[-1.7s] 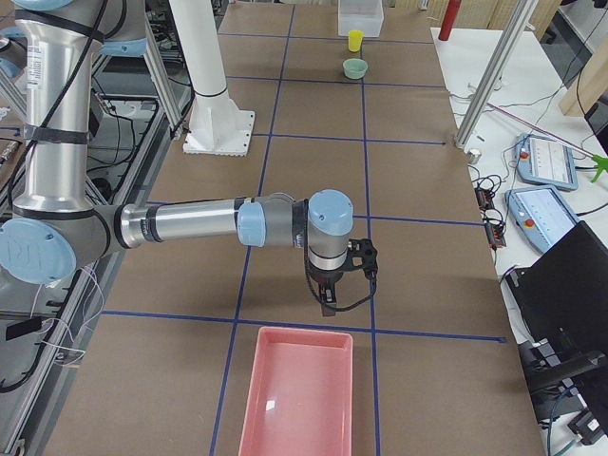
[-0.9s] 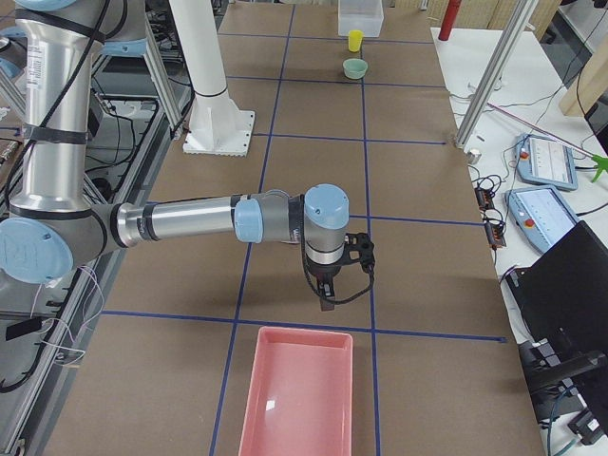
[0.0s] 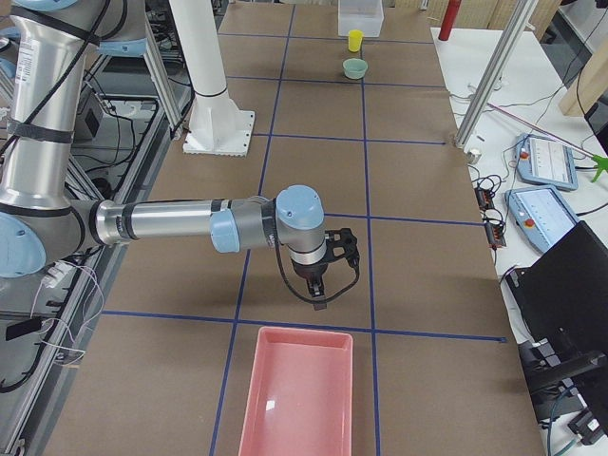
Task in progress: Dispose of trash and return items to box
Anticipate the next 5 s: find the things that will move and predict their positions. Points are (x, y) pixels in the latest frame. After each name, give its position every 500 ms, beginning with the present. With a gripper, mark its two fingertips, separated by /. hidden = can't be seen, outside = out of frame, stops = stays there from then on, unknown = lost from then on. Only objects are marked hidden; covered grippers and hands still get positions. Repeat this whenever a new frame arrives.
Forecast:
yellow cup: (355, 40) (355, 40) (355, 40) (355, 40) (355, 40) (356, 40) (356, 40) hidden hidden hidden (360, 2)
robot's left gripper: outside outside (354, 5)/(348, 13) (355, 25)/(349, 32) (359, 38)/(353, 45) (357, 43)/(354, 46) (353, 41)/(353, 42) (359, 20)/(359, 20) outside outside (356, 1)/(356, 2)

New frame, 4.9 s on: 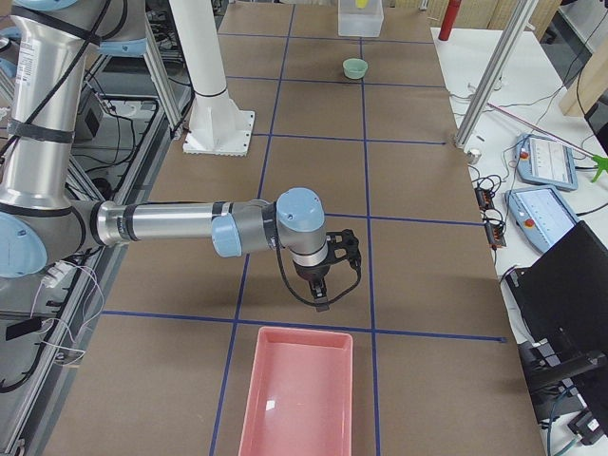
robot's left gripper: outside/(358, 0) (354, 3)/(354, 4) (355, 4)/(354, 4) (359, 0)/(354, 5) outside/(363, 0) outside (369, 25)/(367, 30) (358, 49)/(355, 56) (357, 59)/(354, 66) (354, 67)/(352, 72) (357, 66)/(357, 66)

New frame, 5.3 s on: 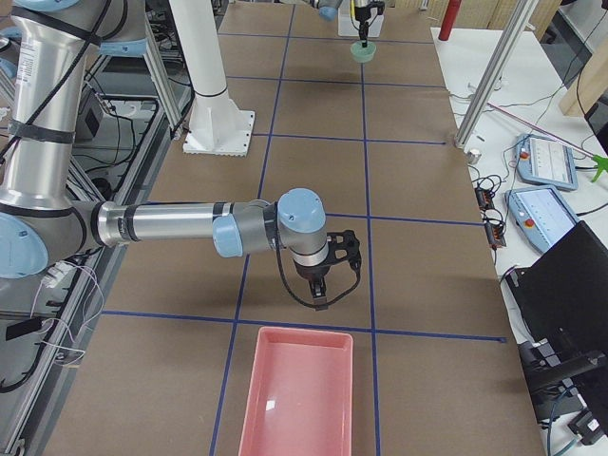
light green bowl: (363, 51) (365, 23) (365, 3) (362, 2) (363, 4) (363, 5) (364, 7) hidden hidden hidden hidden
robot's left gripper: (363, 51)/(363, 51) (368, 16)/(368, 16) outside (367, 0)/(366, 0) (366, 15)/(365, 16) (367, 18)/(363, 21) outside/(373, 6) outside outside outside outside
robot's right gripper: (316, 274)/(322, 305) (316, 274)/(322, 306) (317, 274)/(323, 305) (319, 272)/(325, 304) (319, 272)/(326, 303) (319, 271)/(326, 303) (327, 261)/(333, 292) (334, 247)/(339, 277) (335, 234)/(339, 264) (340, 214)/(339, 240) (331, 197)/(328, 219)

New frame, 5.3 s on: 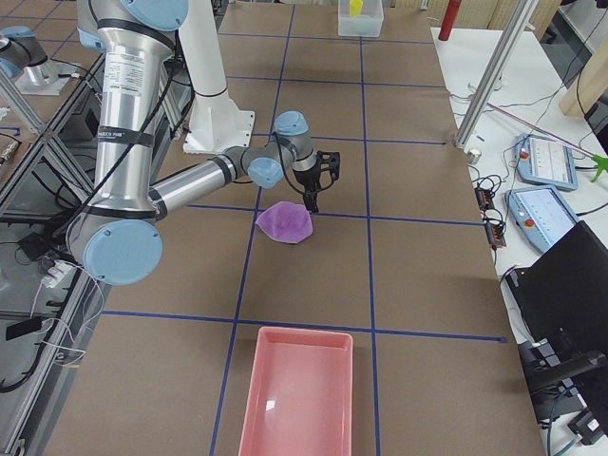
purple cloth: (285, 222) (285, 222) (285, 222) (293, 229) (305, 238) (317, 247) (318, 290) (306, 341) (284, 383) (282, 391) (281, 395)
robot's right gripper: (318, 192)/(316, 213) (295, 200)/(293, 219) (287, 206)/(286, 217) (289, 208)/(289, 209) (307, 207)/(307, 208) (320, 227)/(320, 228) (322, 268)/(322, 269) (318, 335)/(318, 337) (281, 380)/(282, 383) (311, 357)/(315, 386) (361, 292)/(366, 327)

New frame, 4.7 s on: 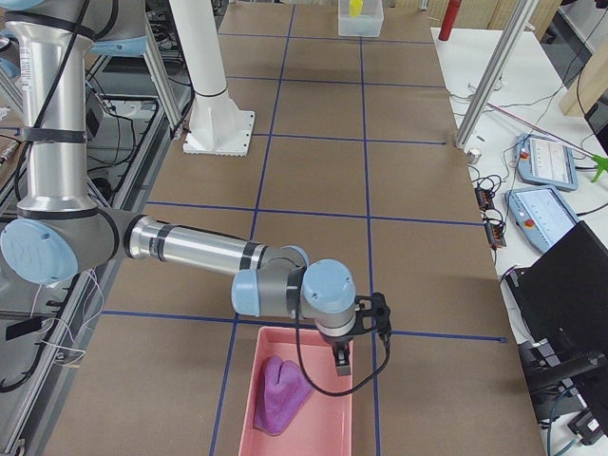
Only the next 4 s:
robot's right gripper: (339, 327)/(344, 364) (352, 287)/(355, 320) (319, 306)/(319, 339) (317, 301)/(317, 333) (313, 295)/(316, 326) (311, 294)/(314, 326) (309, 291)/(313, 323) stops

